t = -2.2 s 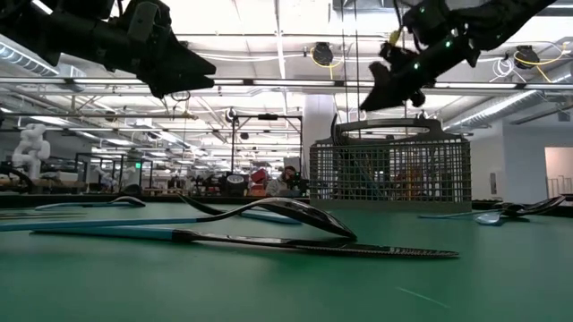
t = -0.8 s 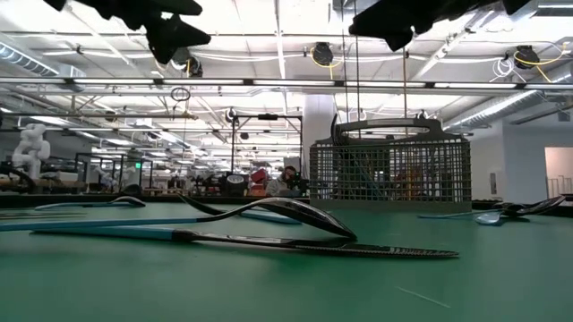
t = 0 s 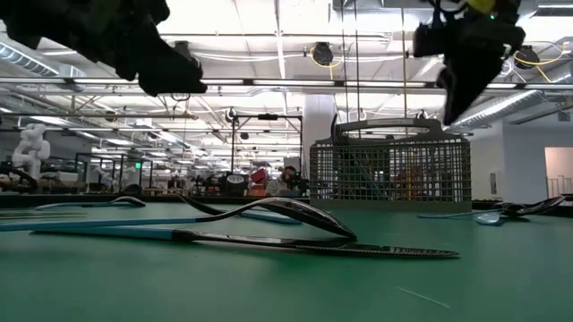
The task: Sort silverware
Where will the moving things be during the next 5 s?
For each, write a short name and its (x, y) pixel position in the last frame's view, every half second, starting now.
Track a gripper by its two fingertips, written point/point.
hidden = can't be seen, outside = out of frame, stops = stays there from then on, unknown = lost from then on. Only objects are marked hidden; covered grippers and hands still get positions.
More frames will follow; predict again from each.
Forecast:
blue-handled spoon: (497, 209) (497, 209) (497, 209) (497, 209) (497, 209) (497, 209) (484, 199) (441, 144) (409, 97) (420, 111) (417, 131)
robot's left gripper: (206, 88)/(201, 76) (208, 104)/(202, 96) (209, 103)/(204, 93) (211, 98)/(205, 85) (210, 98)/(203, 86) (210, 98)/(203, 86) (210, 98)/(203, 86) (210, 97)/(204, 85) (210, 98)/(203, 86) stops
robot's right gripper: (451, 123)/(448, 126) (436, 163)/(434, 163) (375, 144)/(369, 148) (463, 179)/(452, 179) (485, 211)/(479, 210) (488, 219)/(482, 218) (489, 218)/(488, 218) (444, 145)/(444, 145) (412, 103)/(412, 103) (421, 103)/(421, 103) (418, 121)/(418, 121)

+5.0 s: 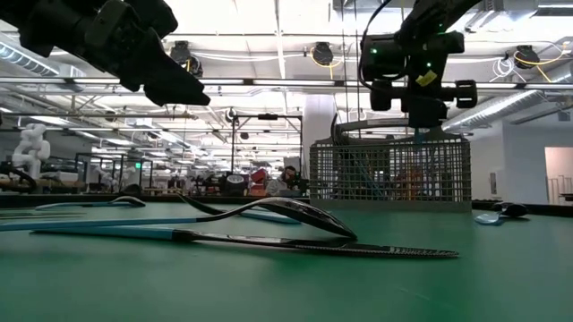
blue-handled spoon: (417, 131) (416, 147) (417, 166) stops
large blue-handled spoon: (188, 220) (188, 220) (188, 220) (188, 220) (188, 220) (188, 220) (188, 220) (188, 220) (196, 189) (258, 69) (373, 64)
blue-handled serrated knife: (242, 241) (242, 241) (242, 241) (242, 241) (242, 241) (242, 241) (242, 241) (242, 240) (243, 236) (260, 235) (260, 235)
robot's left gripper: (209, 101)/(202, 90) (209, 101)/(202, 90) (209, 100)/(203, 88) (213, 86)/(205, 70) (214, 64)/(202, 44) (212, 53)/(198, 32) (208, 43)/(190, 19) stops
robot's right gripper: (418, 121)/(418, 121) (419, 134)/(412, 134) (414, 122)/(405, 122) (344, 87)/(337, 81) outside outside/(240, 5) (182, 126)/(187, 139) (191, 222)/(197, 220) (215, 226)/(216, 226) (295, 65)/(295, 65) (380, 69)/(380, 69)

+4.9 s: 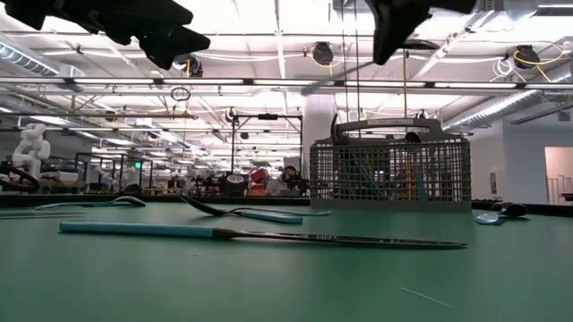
blue-handled spoon: (417, 166) (417, 166) (417, 166) (417, 166) (417, 166) (417, 166) (414, 166) (403, 166) stops
large blue-handled spoon: (373, 63) (374, 64) (380, 69) (393, 80) (424, 104) (422, 123) (412, 138) (400, 163) stops
robot's left gripper: (207, 42)/(189, 19) (207, 56)/(193, 38) (207, 63)/(195, 47) (207, 63)/(195, 48) (207, 64)/(196, 49) (208, 65)/(198, 50) (208, 65)/(198, 50) (208, 65)/(198, 50) (208, 65)/(198, 50) (201, 69)/(190, 54) (197, 69)/(186, 53)
robot's right gripper: (380, 66)/(380, 66) (371, 64)/(371, 64) (388, 62)/(388, 62) (395, 74)/(395, 74) (430, 98)/(430, 98) (420, 110)/(419, 110) (416, 114)/(408, 115) (415, 115)/(401, 114) (402, 99)/(390, 95) (330, 87)/(331, 80) (276, 84)/(278, 90)

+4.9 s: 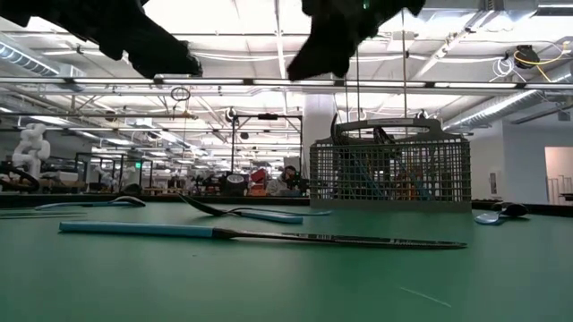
blue-handled spoon: (93, 204) (93, 204) (93, 204) (93, 204) (93, 204) (95, 204) (109, 195) (147, 155) (159, 131) (166, 111) (173, 91)
robot's left gripper: (197, 69)/(186, 53) (186, 79)/(176, 62) (118, 146)/(131, 140) (101, 175)/(118, 178) (101, 191)/(116, 199) (104, 208)/(116, 213) (118, 206)/(119, 207) (156, 156)/(157, 156) (189, 93)/(189, 93) (183, 90)/(183, 89) (184, 77)/(184, 77)
robot's right gripper: (287, 74)/(289, 80) (218, 98)/(223, 102) (179, 126)/(184, 130) (191, 143)/(195, 147) (196, 146)/(200, 150) (198, 150)/(202, 154) (201, 155)/(205, 158) (193, 146)/(196, 153) (181, 124)/(185, 132) (173, 94)/(175, 103) (170, 78)/(172, 87)

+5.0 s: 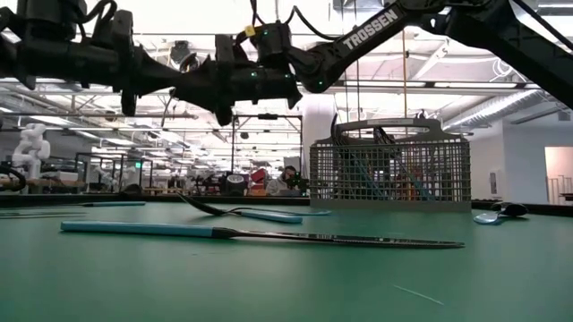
blue-handled spoon: (173, 91) (187, 85) (201, 78) (225, 77) (290, 95) (356, 113) (401, 134) (406, 154) (404, 167) stops
robot's left gripper: (184, 77)/(184, 77) (185, 72)/(185, 70) (183, 89)/(184, 75) (173, 96)/(176, 77) (165, 136)/(171, 120) (170, 143)/(175, 129) (171, 144)/(175, 130) (171, 143)/(176, 129) (174, 138)/(177, 122) (178, 111)/(176, 91) (148, 128)/(144, 107)
robot's right gripper: (170, 78)/(172, 87) (169, 82)/(169, 83) (176, 90)/(176, 90) (222, 75)/(222, 75) (313, 78)/(313, 78) (378, 107)/(378, 107) (395, 133)/(395, 133) (405, 141)/(408, 141) (387, 126)/(392, 127) (348, 52)/(349, 60) (343, 8)/(341, 18)

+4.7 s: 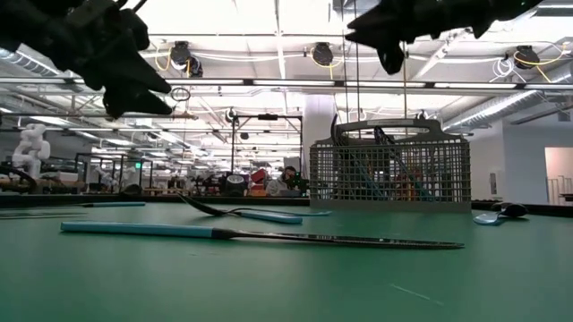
blue-handled spoon: hidden hidden hidden hidden hidden hidden hidden hidden hidden (13, 137) (161, 53)
robot's left gripper: (171, 111)/(169, 91) (93, 152)/(77, 133) outside outside outside outside outside outside outside outside (152, 80)/(151, 80)
robot's right gripper: (345, 25)/(344, 34) (338, 12)/(336, 21) (319, 33)/(317, 42) (318, 30)/(316, 39) (317, 25)/(314, 34) (317, 25)/(314, 34) (317, 26)/(314, 35) (317, 27)/(314, 35) (317, 26)/(314, 35) (317, 26)/(314, 34) (294, 57)/(292, 63)

